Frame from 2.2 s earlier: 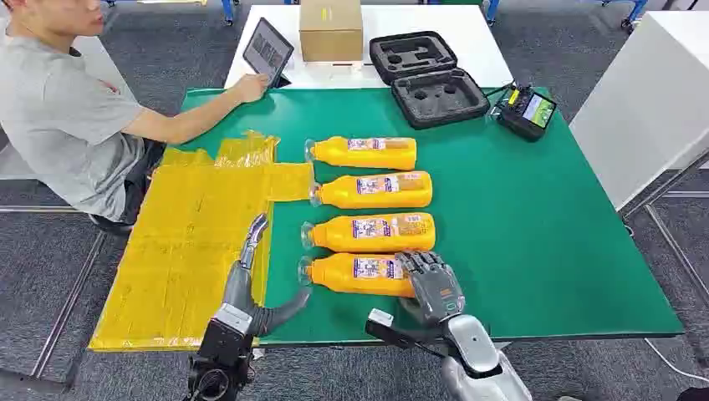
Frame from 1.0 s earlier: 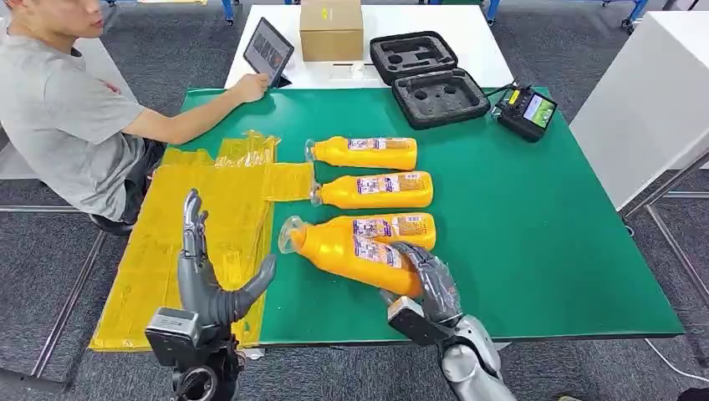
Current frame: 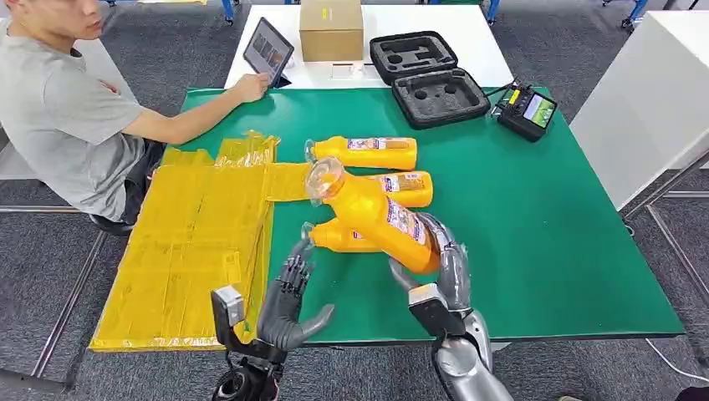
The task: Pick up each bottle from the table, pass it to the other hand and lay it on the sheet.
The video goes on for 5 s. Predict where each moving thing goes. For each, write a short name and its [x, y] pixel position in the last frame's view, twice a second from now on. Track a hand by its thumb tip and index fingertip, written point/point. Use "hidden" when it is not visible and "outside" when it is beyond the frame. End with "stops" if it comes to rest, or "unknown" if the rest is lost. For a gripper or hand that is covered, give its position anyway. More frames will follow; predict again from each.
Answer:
orange detergent bottle: [379, 220] [365, 229] [345, 243] [332, 238] [307, 246] [303, 251] [305, 253] [306, 256] [309, 256] [298, 242] [284, 227]
left robot hand: [332, 307]/[309, 238] [339, 303]/[312, 240] [332, 286]/[298, 229] [347, 294]/[314, 237] [343, 288]/[307, 234] [339, 282]/[308, 231] [336, 276]/[313, 230] [333, 270]/[318, 229] [336, 268]/[326, 229] [329, 257]/[308, 213] [303, 250]/[290, 194]
right robot hand: [391, 260]/[418, 215] [378, 269]/[404, 221] [363, 281]/[385, 231] [350, 278]/[370, 227] [338, 293]/[346, 232] [334, 297]/[342, 236] [332, 297]/[343, 239] [329, 297]/[344, 242] [325, 306]/[346, 242] [324, 309]/[349, 241] [337, 304]/[354, 243]

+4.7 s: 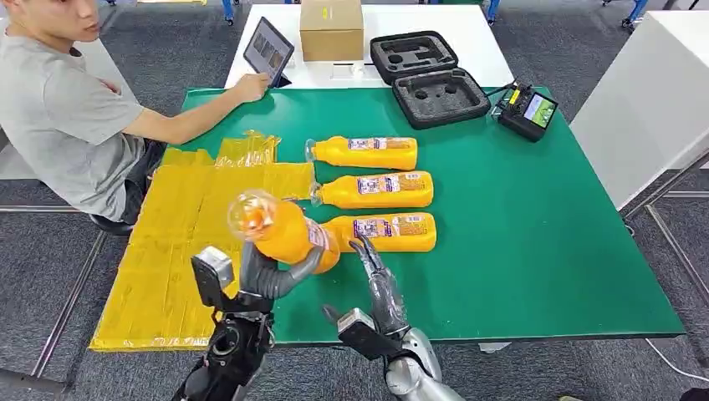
orange detergent bottle: [289, 234] [281, 223] [254, 210] [219, 207] [219, 216] [229, 226] [217, 224] [216, 223] [228, 228] [231, 222] [231, 223]
left robot hand: [322, 249]/[295, 203] [290, 250]/[287, 188] [268, 238]/[279, 184] [236, 228]/[244, 184] [237, 234]/[244, 194] [246, 244]/[255, 207] [236, 243]/[241, 205] [235, 241]/[240, 203] [244, 246]/[251, 208] [249, 242]/[250, 198] [250, 241]/[247, 194]
right robot hand: [325, 307]/[351, 241] [346, 301]/[356, 243] [352, 296]/[356, 242] [334, 300]/[355, 241] [326, 304]/[353, 241] [322, 308]/[351, 241] stops

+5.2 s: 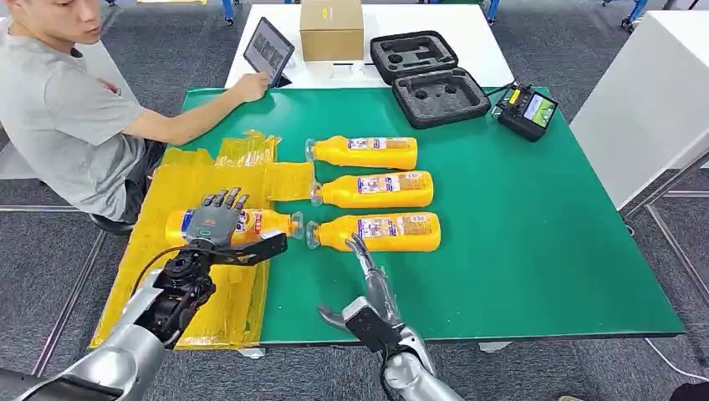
orange detergent bottle: [230, 226] [230, 229] [230, 229] [230, 229] [230, 229] [221, 195] [208, 144] stops
orange detergent bottle: [378, 233] [378, 233] [378, 233] [382, 236] [382, 270] stops
left robot hand: [250, 243]/[247, 195] [269, 251]/[269, 200] [268, 245]/[263, 189] [273, 246]/[274, 185] [294, 275]/[287, 209] [306, 279]/[296, 209] [307, 278]/[297, 208] [309, 277]/[298, 206] stops
right robot hand: [320, 308]/[348, 240] [326, 306]/[353, 240] [323, 304]/[349, 237] [322, 300]/[318, 238] [368, 270]/[375, 211] [371, 266]/[384, 205] [365, 280]/[376, 216] [367, 297]/[366, 234] [369, 314]/[356, 251] [374, 307]/[360, 248] [382, 304]/[369, 245]
person's right hand: [264, 76]/[270, 75] [260, 75]/[266, 73] [311, 147]/[321, 138] [354, 227]/[380, 225] [319, 248]/[334, 248] [243, 184]/[257, 184] [218, 122]/[229, 124] [197, 102]/[207, 105] [175, 82]/[185, 86] stops
person's left hand: [112, 84]/[121, 92] [112, 84]/[121, 92] outside outside outside [134, 101]/[143, 112] [123, 94]/[134, 103] outside outside outside outside

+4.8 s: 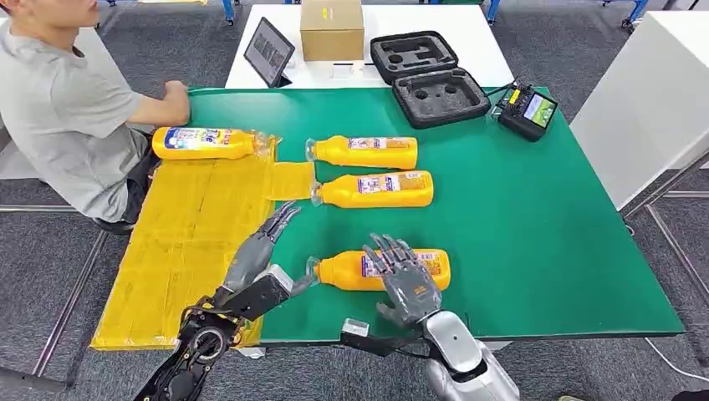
orange detergent bottle: [382, 269] [382, 269] [382, 269] [382, 268] [382, 266] [379, 263] [374, 261] [377, 258] [379, 255] [380, 253] [371, 251]
left robot hand: [314, 277]/[301, 208] [314, 277]/[301, 209] [314, 277]/[301, 209] [312, 278]/[301, 209] [311, 278]/[302, 209] [313, 276]/[300, 206] [310, 267]/[284, 195] [299, 260]/[256, 189] [298, 266]/[256, 200] [303, 271]/[266, 211] [315, 275]/[283, 220]
right robot hand: [378, 305]/[363, 246] [388, 302]/[378, 245] [393, 301]/[385, 244] [395, 295]/[389, 246] [396, 290]/[392, 246] [396, 289]/[391, 244] [397, 289]/[392, 243] [400, 287]/[398, 241] [396, 285]/[402, 241] [393, 283]/[403, 240] [384, 283]/[394, 239]

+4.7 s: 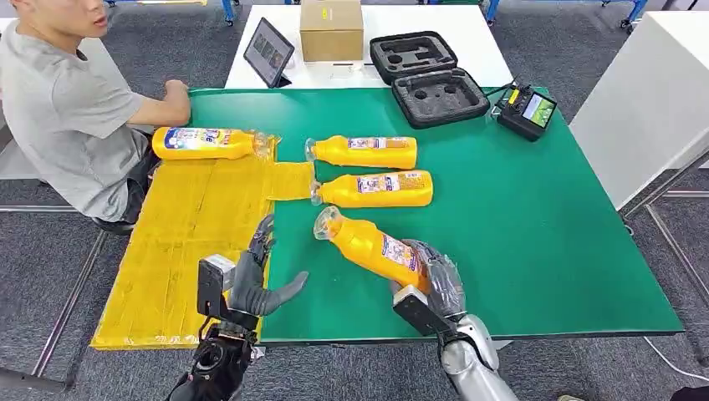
orange detergent bottle: [380, 253] [365, 251] [351, 249] [346, 246] [341, 243] [333, 247] [330, 246] [327, 246] [325, 247] [322, 241] [316, 235]
left robot hand: [307, 273]/[273, 215] [320, 277]/[289, 224] [331, 281]/[303, 231] [338, 277]/[307, 227] [344, 274]/[311, 222] [353, 269]/[329, 203] [358, 266]/[335, 206] [357, 265]/[344, 218] [354, 264]/[339, 223] [352, 257]/[336, 219] [345, 250]/[323, 215]
right robot hand: [392, 282]/[403, 240] [378, 283]/[388, 238] [366, 283]/[376, 236] [360, 281]/[372, 234] [354, 280]/[368, 233] [344, 289]/[355, 235] [341, 290]/[353, 236] [338, 289]/[351, 236] [336, 291]/[349, 238] [332, 299]/[351, 235] [330, 304]/[351, 235]

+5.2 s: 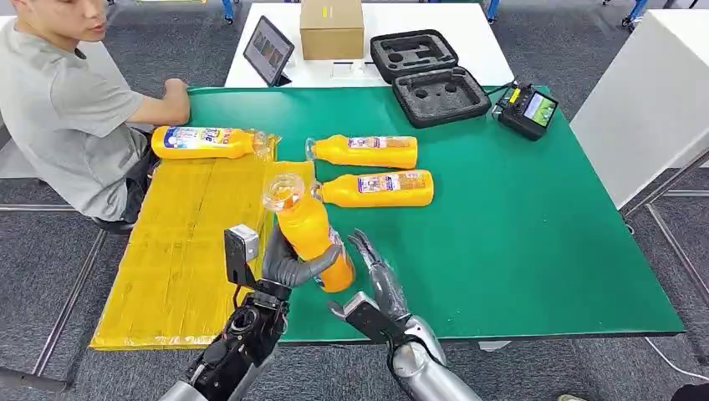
orange detergent bottle: [311, 234] [291, 218] [222, 202] [192, 211] [199, 229] [202, 235] stops
left robot hand: [340, 247]/[314, 213] [314, 240]/[286, 194] [238, 223]/[249, 175] [211, 229]/[221, 186] [218, 245]/[227, 206] [222, 251]/[230, 212] [231, 245]/[235, 203] [236, 245]/[238, 201] [246, 252]/[250, 208] [253, 262]/[253, 211] [266, 269]/[274, 212]
right robot hand: [330, 305]/[350, 236] [333, 309]/[356, 240] [340, 312]/[362, 245] [340, 305]/[364, 238] [338, 304]/[363, 237] [337, 303]/[361, 237] [338, 303]/[362, 237] [338, 304]/[362, 238] [338, 304]/[362, 238] [343, 308]/[368, 243] [346, 311]/[371, 246]
person's right hand: [175, 81]/[187, 85] [175, 81]/[187, 85] [176, 80]/[188, 84] [176, 80]/[188, 84] [176, 80]/[188, 84] [176, 80]/[188, 84] [177, 81]/[189, 85] [177, 81]/[189, 85] [176, 81]/[189, 85] [176, 80]/[188, 84] [245, 89]/[257, 94]

